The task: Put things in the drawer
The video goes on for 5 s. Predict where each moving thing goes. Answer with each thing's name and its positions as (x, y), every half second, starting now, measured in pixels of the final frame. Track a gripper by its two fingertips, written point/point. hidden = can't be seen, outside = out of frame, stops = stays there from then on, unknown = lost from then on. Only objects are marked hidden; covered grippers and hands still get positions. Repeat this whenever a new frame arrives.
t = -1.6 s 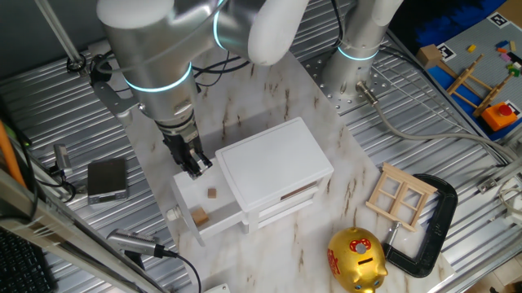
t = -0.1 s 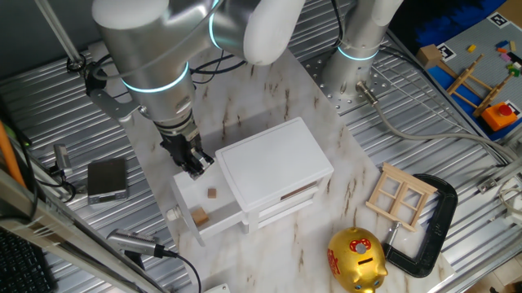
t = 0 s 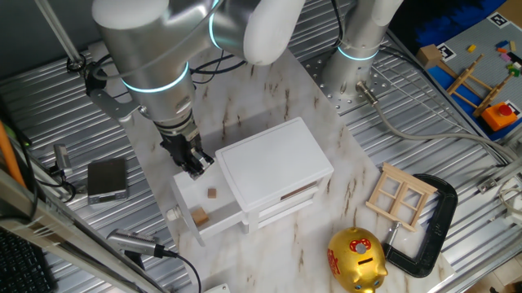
gripper: (196, 175)/(196, 175) (196, 176)/(196, 176) (196, 175)/(196, 175) (195, 176)/(195, 176) (190, 167)/(190, 167) (179, 147)/(179, 147) (179, 144)/(179, 144) (179, 144)/(179, 144) (177, 145)/(177, 145) (161, 159)/(161, 159) (154, 170)/(154, 170)

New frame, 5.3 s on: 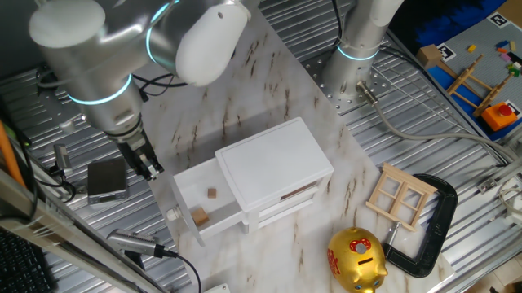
white plastic drawer with knob: (227, 194) (227, 194) (227, 194) (231, 190) (235, 187) stops
gripper: (153, 179)/(153, 179) (156, 185)/(156, 185) (162, 190)/(162, 190) (172, 186)/(172, 186) (178, 183)/(178, 183) stops

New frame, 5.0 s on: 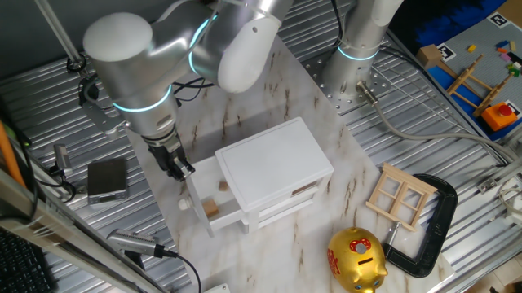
white plastic drawer with knob: (238, 186) (250, 182) (259, 179) (265, 176) (270, 173) stops
gripper: (180, 180)/(180, 180) (194, 176)/(194, 176) (202, 178)/(202, 178) (208, 177)/(208, 177) (213, 175)/(213, 175) (218, 173)/(218, 173) (214, 173)/(214, 173) (200, 178)/(200, 178) (203, 177)/(203, 177) (209, 175)/(209, 175) (215, 174)/(215, 174)

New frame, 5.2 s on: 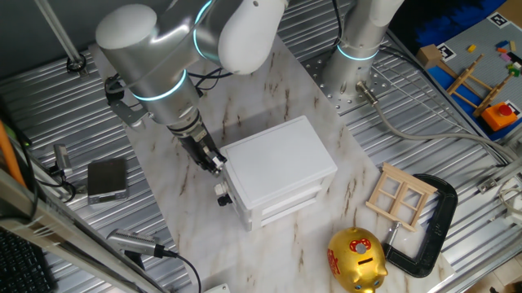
gripper: (218, 174)/(218, 174) (222, 173)/(222, 173) (219, 171)/(219, 171) (204, 161)/(204, 161) (197, 146)/(197, 146) (197, 145)/(197, 145) (196, 145)/(196, 145) (196, 144)/(196, 144) (189, 128)/(189, 128) (178, 116)/(178, 116) (180, 114)/(180, 114)

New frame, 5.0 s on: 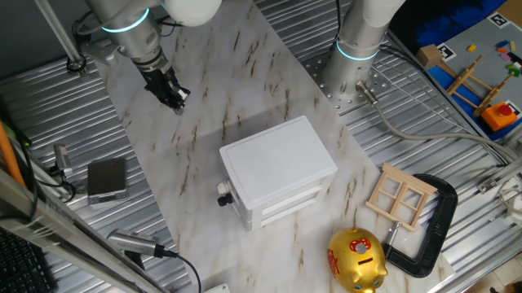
gripper: (180, 114)/(180, 114) (179, 114)/(179, 114) (178, 111)/(178, 111) (166, 97)/(166, 97) (165, 89)/(165, 89) (165, 89)/(165, 89) (165, 89)/(165, 89) (167, 89)/(167, 89) (167, 89)/(167, 89) (165, 90)/(165, 90) (159, 99)/(159, 99)

